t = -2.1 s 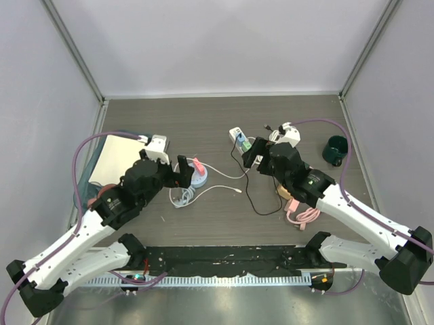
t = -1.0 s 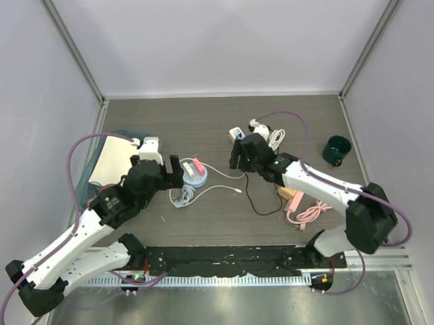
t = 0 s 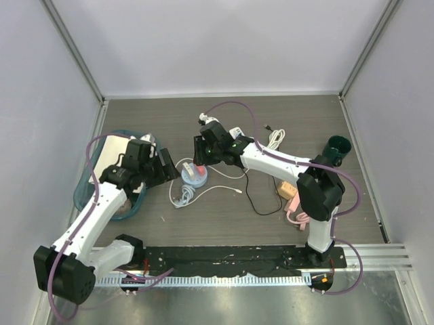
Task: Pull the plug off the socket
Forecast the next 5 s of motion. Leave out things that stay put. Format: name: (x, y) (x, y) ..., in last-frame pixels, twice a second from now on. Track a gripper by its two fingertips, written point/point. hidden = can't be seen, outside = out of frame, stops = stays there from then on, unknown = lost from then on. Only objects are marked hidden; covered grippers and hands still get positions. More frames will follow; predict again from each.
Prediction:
round blue power socket: (195, 176) (195, 176) (195, 176) (196, 179) (197, 183) (197, 188) stops
white square plug: (189, 170) (189, 170) (189, 170) (190, 174) (192, 177) (192, 184) (193, 186) stops
robot's left gripper: (163, 181)/(179, 174) (158, 180)/(176, 174) (157, 181)/(175, 175) (160, 180)/(177, 175) (162, 181)/(178, 176) (173, 181)/(184, 177) (179, 185)/(190, 180) (182, 184)/(192, 179) (182, 184)/(192, 179) stops
robot's right gripper: (195, 162)/(203, 160) (196, 167)/(206, 166) (194, 167)/(204, 165) (196, 170)/(203, 168) (201, 173)/(205, 172) (203, 184)/(207, 183) stops

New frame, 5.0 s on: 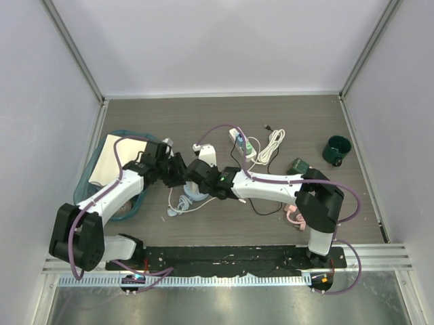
round blue power socket: (197, 189) (197, 189) (198, 189) (199, 189) (203, 187) (203, 181) (203, 179) (206, 181) (208, 183) (209, 186) (212, 188)
white square plug: (195, 187) (195, 187) (196, 187) (196, 188) hidden hidden (197, 167) (200, 173) (202, 179) (204, 187) (209, 193)
robot's left gripper: (185, 182)/(193, 179) (184, 182)/(192, 178) (185, 183)/(193, 180) (178, 182)/(194, 176) (178, 187)/(193, 182) (183, 195)/(196, 186) (184, 191)/(195, 183) (182, 200)/(193, 190) (175, 179)/(190, 171) (183, 178)/(198, 174) (189, 180)/(201, 178)
robot's right gripper: (202, 184)/(206, 183) (201, 183)/(205, 182) (205, 183)/(209, 182) (206, 183)/(210, 182) (211, 181)/(216, 181) (210, 173)/(214, 174) (212, 174)/(216, 175) (215, 180)/(219, 181) (215, 178)/(219, 177) (214, 182)/(216, 179) (222, 180)/(223, 177)

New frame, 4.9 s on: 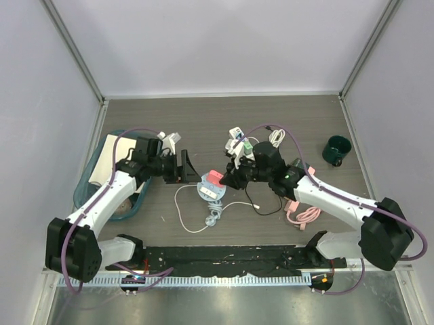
round blue power socket: (212, 188) (215, 190) (217, 190) (218, 190) (219, 191) (213, 190) (207, 191) (201, 191) stops
pink square plug: (216, 179) (219, 180) (222, 181) (223, 181) (224, 182) (219, 181) (221, 167) (219, 156) (212, 157) (205, 159) (203, 160)
white square plug: (209, 192) (214, 196) (217, 197) (218, 197) (220, 196) (218, 195) (213, 197) (209, 199) stops
robot's left gripper: (189, 181)/(201, 179) (200, 175)/(208, 177) (203, 178)/(209, 183) (206, 183)/(211, 187) (208, 185)/(210, 186) (202, 187)/(206, 187) (195, 185)/(199, 185) (189, 191)/(194, 191) stops
robot's right gripper: (220, 181)/(222, 177) (225, 182)/(226, 178) (228, 182)/(228, 179) (229, 182)/(229, 178) (229, 184)/(230, 180) (224, 184)/(226, 180) (226, 169)/(229, 165) (221, 159)/(224, 158) (200, 158)/(203, 158) (198, 159)/(202, 159) (208, 154)/(221, 154)

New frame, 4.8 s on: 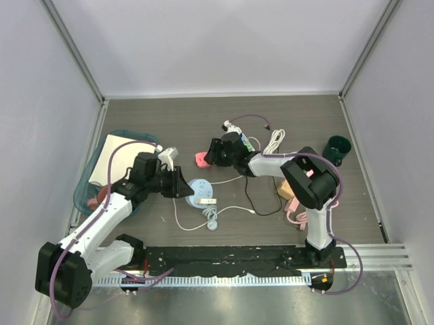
round blue power socket: (199, 193) (199, 193) (199, 193) (199, 193) (199, 195) (201, 196) (203, 198) (206, 198) (207, 199) stops
robot's left gripper: (189, 192)/(193, 192) (189, 192)/(193, 192) (189, 192)/(193, 192) (189, 192)/(193, 192) (189, 192)/(194, 193) (191, 194)/(195, 194) (193, 194)/(197, 195) (195, 195)/(199, 196) (196, 195)/(201, 196) stops
robot's right gripper: (205, 159)/(215, 159) (213, 159)/(225, 152) (215, 201)/(222, 184) (205, 209)/(210, 190) (203, 205)/(204, 200) (205, 204)/(206, 200) (207, 205)/(208, 201) (211, 206)/(212, 202) (212, 206)/(213, 202) (214, 206)/(215, 202) (217, 207)/(217, 203)

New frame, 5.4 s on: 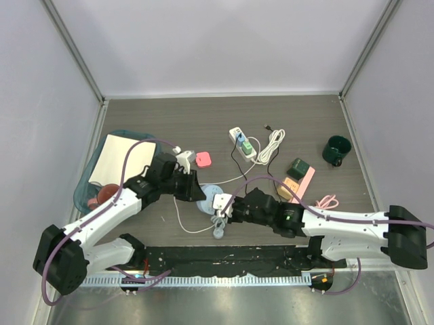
round blue power socket: (210, 199) (205, 199) (199, 199) (192, 199) (185, 203) stops
white square plug: hidden (221, 182) (222, 169) hidden hidden hidden hidden (219, 156) stops
robot's left gripper: (199, 196)/(204, 196) (196, 196)/(201, 197) (190, 197)/(195, 197) (183, 194)/(189, 193) (161, 191)/(181, 188) (152, 177)/(173, 178) (155, 178)/(178, 179) (160, 180)/(182, 182) (161, 181)/(183, 184) (170, 183)/(190, 187) (177, 184)/(195, 188)
robot's right gripper: (218, 206)/(219, 202) (222, 191)/(223, 187) (227, 147)/(231, 146) (212, 147)/(215, 146) (219, 150)/(222, 149) (216, 151)/(219, 150) (210, 152)/(220, 149) (232, 137)/(244, 133) (251, 143)/(265, 140) (286, 156)/(304, 163) (304, 177)/(321, 187)

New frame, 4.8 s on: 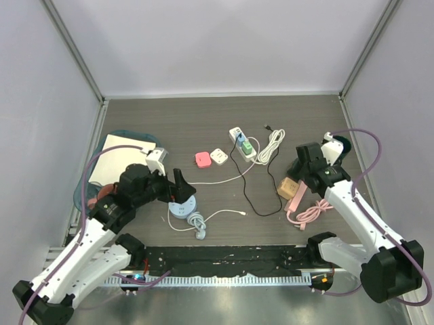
pink power strip: (301, 189) (301, 189) (301, 189) (299, 187) (297, 185) (289, 180) (281, 181) (280, 181) (279, 182) stops
orange cube adapter: (288, 188) (288, 188) (288, 188) (286, 185) (285, 183) (276, 179) (270, 181) (269, 181) (268, 182) stops
dark green cube adapter: (298, 169) (298, 169) (298, 168) (297, 165) (295, 161) (287, 156) (280, 156) (278, 156) (278, 157) stops
robot's left gripper: (176, 185)/(195, 189) (176, 187)/(194, 190) (179, 189)/(197, 193) (185, 189)/(202, 190) (215, 179)/(234, 179) (246, 179)/(264, 180) (254, 179)/(272, 180) (257, 182)/(273, 184) (264, 184)/(273, 185) (263, 187)/(273, 187) (261, 187)/(270, 188)
robot's right gripper: (301, 170)/(318, 180) (305, 180)/(321, 190) (298, 178)/(311, 186) (301, 181)/(306, 185) (299, 174)/(305, 177) (289, 170)/(294, 173) (281, 171)/(286, 175) (279, 170)/(284, 174) (279, 172)/(283, 175) stops

